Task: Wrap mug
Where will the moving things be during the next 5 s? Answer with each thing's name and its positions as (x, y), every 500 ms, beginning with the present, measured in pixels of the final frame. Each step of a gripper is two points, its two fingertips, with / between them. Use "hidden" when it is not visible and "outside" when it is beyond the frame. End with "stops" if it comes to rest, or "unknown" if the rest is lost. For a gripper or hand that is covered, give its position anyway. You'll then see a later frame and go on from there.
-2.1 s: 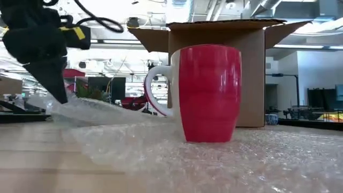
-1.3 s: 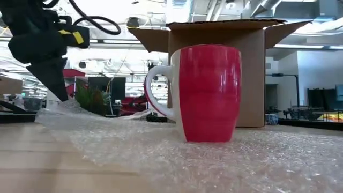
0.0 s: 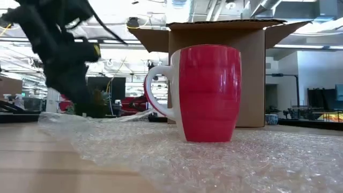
clear bubble wrap sheet: (204, 147) (204, 147) (204, 147) (204, 147) (204, 147) (201, 143) (188, 126) (175, 109) (181, 106) (185, 105) (186, 104)
left gripper: (96, 109)/(80, 106) (96, 87)/(74, 82) (95, 64)/(68, 58) (80, 90)/(66, 85) (61, 127)/(64, 124) (85, 91)/(88, 89) outside outside outside outside outside

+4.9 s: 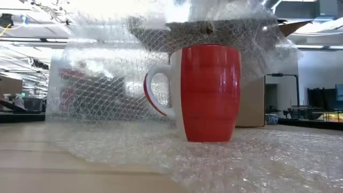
red and white mug: (203, 93) (203, 93) (203, 93) (205, 93) (218, 90) (266, 97) (271, 96) (273, 96) (247, 91) (186, 91) (178, 83)
clear bubble wrap sheet: (185, 105) (192, 103) (198, 107) (201, 109) (201, 105) (200, 107) (189, 109) (180, 108) (173, 103) (180, 103) (165, 97)
left gripper: outside outside (92, 1)/(76, 7) (96, 1)/(77, 9) (98, 1)/(79, 9) (97, 3)/(74, 14) (98, 3)/(75, 14) (97, 4)/(74, 15) (107, 3)/(74, 19) (105, 6)/(72, 23) (93, 15)/(67, 33)
right gripper: outside outside outside outside outside outside outside outside outside (220, 63)/(216, 43) (190, 74)/(186, 58)

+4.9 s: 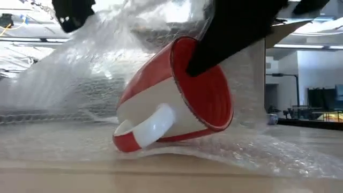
red and white mug: (174, 95) (190, 45) (202, 7) (199, 17) (201, 25) (206, 30) (210, 29) (222, 35) (228, 47) (218, 54) (214, 75)
clear bubble wrap sheet: (155, 96) (194, 99) (226, 103) (230, 107) (236, 110) (243, 110) (249, 111) (226, 108) (183, 102) (176, 102) (175, 103)
left gripper: (93, 13)/(68, 32) (93, 22)/(66, 35) (98, 32)/(68, 42) (124, 43)/(85, 70) (135, 82)/(88, 109) (148, 106)/(89, 123) (189, 105)/(115, 109) (157, 170)/(109, 154) (67, 173)/(59, 169) (40, 125)/(29, 121) (52, 69)/(36, 67)
right gripper: (190, 74)/(186, 58) outside outside outside outside outside outside outside (239, 27)/(234, 24) (227, 35)/(222, 32) (223, 55)/(219, 52)

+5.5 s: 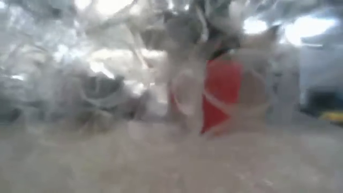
red and white mug: (210, 96) (209, 99) (209, 99) (209, 99) (209, 99) (210, 97) (211, 96) (263, 77) (291, 90) (298, 94) (301, 94)
clear bubble wrap sheet: (174, 105) (174, 105) (174, 105) (174, 105) (174, 105) (174, 106) (174, 107) (183, 109) (234, 123) (244, 128) (241, 132)
left gripper: (64, 13)/(43, 13) (70, 16)/(39, 21) (71, 15)/(43, 23) (84, 18)/(57, 25) (98, 21)/(72, 28) (110, 21)/(84, 28) (122, 20)/(95, 28) (168, 75)/(159, 75) (148, 109)/(144, 108) (141, 120)/(140, 119) (143, 128)/(144, 125)
right gripper: (220, 75)/(215, 72) (223, 74)/(218, 71) (219, 53)/(210, 49) (241, 49)/(223, 42) (263, 46)/(236, 35) (254, 59)/(236, 52) (246, 72)/(236, 69) (278, 47)/(271, 44) (294, 66)/(288, 63) (297, 72)/(292, 69) (299, 71)/(294, 68)

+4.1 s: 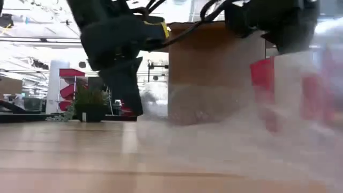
red and white mug: (295, 94) (298, 94) (302, 94) (310, 81) (321, 56) (310, 26) hidden hidden hidden hidden (284, 5)
clear bubble wrap sheet: (247, 126) (243, 129) (240, 132) (238, 135) stops
left gripper: (140, 115)/(137, 114) (142, 122)/(141, 120) (143, 129)/(144, 126) (162, 104)/(138, 96) (194, 74)/(148, 63) outside outside outside outside outside outside
right gripper: (296, 72)/(290, 70) (297, 71)/(293, 69) (299, 70)/(295, 68) (312, 52)/(307, 50) outside outside outside outside outside outside outside

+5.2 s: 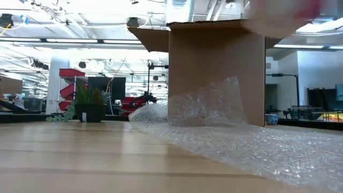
red and white mug: (284, 5) (309, 43) (335, 81) (319, 60) (337, 87) (269, 35) (234, 66) (223, 83) (220, 93) stops
clear bubble wrap sheet: (238, 135) (215, 135) (192, 134) (190, 142) (177, 143) (174, 144) stops
left gripper: outside outside (85, 132)/(89, 130) (81, 93)/(84, 87) (27, 138)/(33, 136) (44, 78)/(48, 74) outside outside outside outside outside
right gripper: outside outside outside (319, 36)/(311, 38) outside (273, 13)/(268, 15) (238, 45)/(233, 46) (227, 61)/(223, 62) (224, 71)/(220, 72) stops

